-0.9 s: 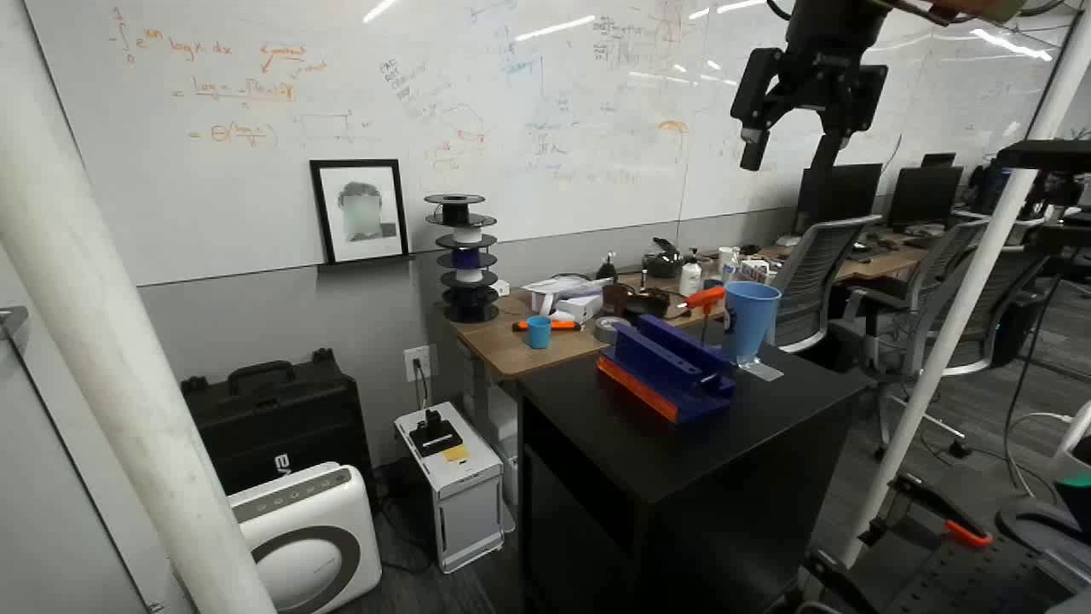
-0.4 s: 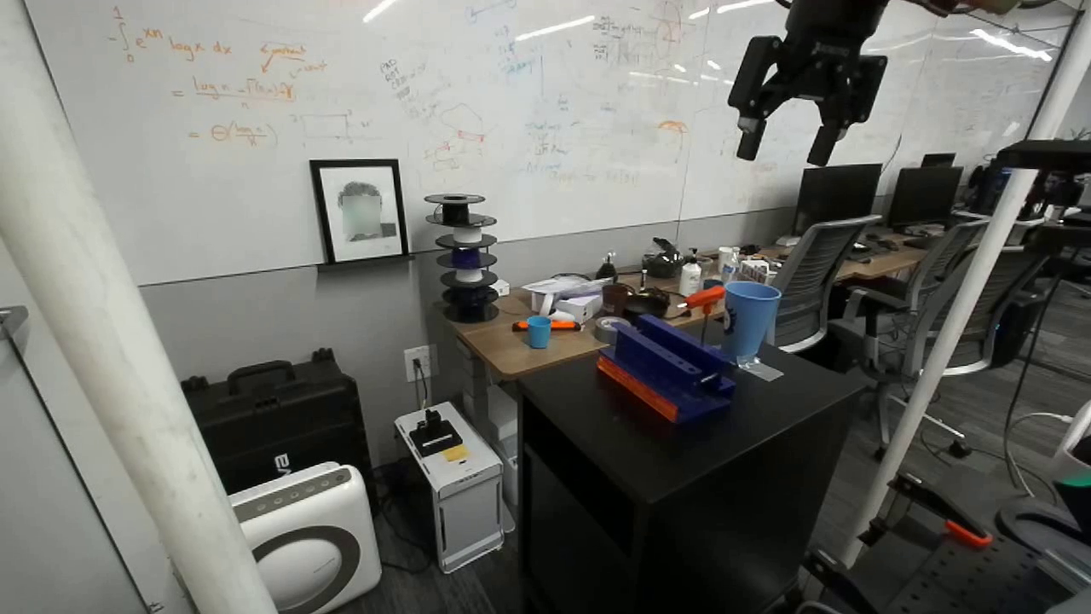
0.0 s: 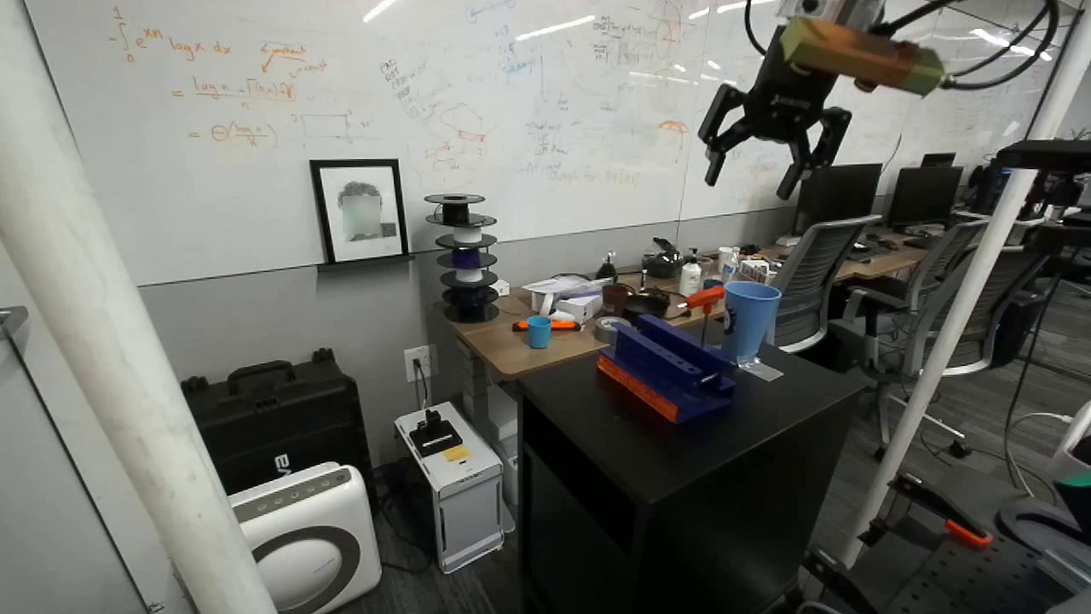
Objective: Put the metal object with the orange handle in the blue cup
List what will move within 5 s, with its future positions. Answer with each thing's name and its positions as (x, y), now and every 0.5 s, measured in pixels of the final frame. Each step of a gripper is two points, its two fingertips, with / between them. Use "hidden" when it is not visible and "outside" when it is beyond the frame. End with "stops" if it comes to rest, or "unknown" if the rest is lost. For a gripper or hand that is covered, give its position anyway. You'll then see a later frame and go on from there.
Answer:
T-handle hex key with orange handle: (704, 317) (704, 317) (704, 317) (703, 318) (700, 319) (702, 315) (723, 280) (749, 236) (766, 213) (756, 218) (737, 248)
gripper: (779, 196)/(713, 184) (753, 270)/(692, 254) (734, 299)/(678, 282) (714, 318)/(676, 307) (704, 317)/(693, 315) (703, 313)/(691, 311) (726, 277)/(714, 275) (759, 206)/(746, 206) (788, 179)/(776, 178) (761, 205)/(751, 203) (734, 244)/(724, 242)

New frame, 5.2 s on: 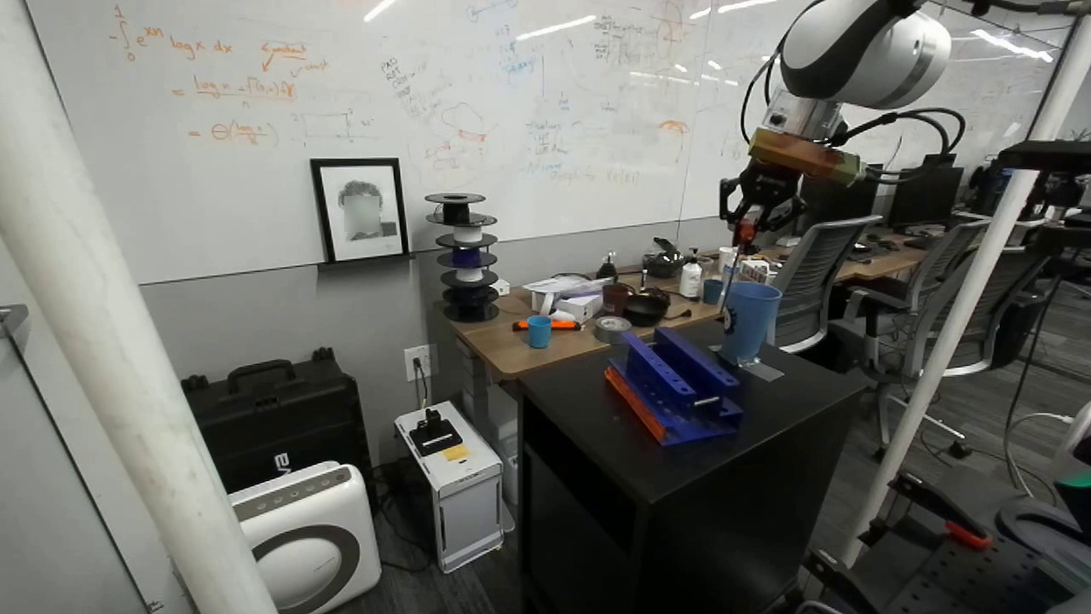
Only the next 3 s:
T-handle hex key with orange handle: (738, 258) (746, 228) (755, 221) (768, 232) (777, 250) (768, 302) (771, 305)
gripper: (743, 251)/(733, 249) (749, 217)/(739, 214) (760, 212)/(749, 209) (774, 223)/(763, 220) (789, 222)/(774, 219) (805, 226)/(757, 216) (802, 220)/(743, 207)

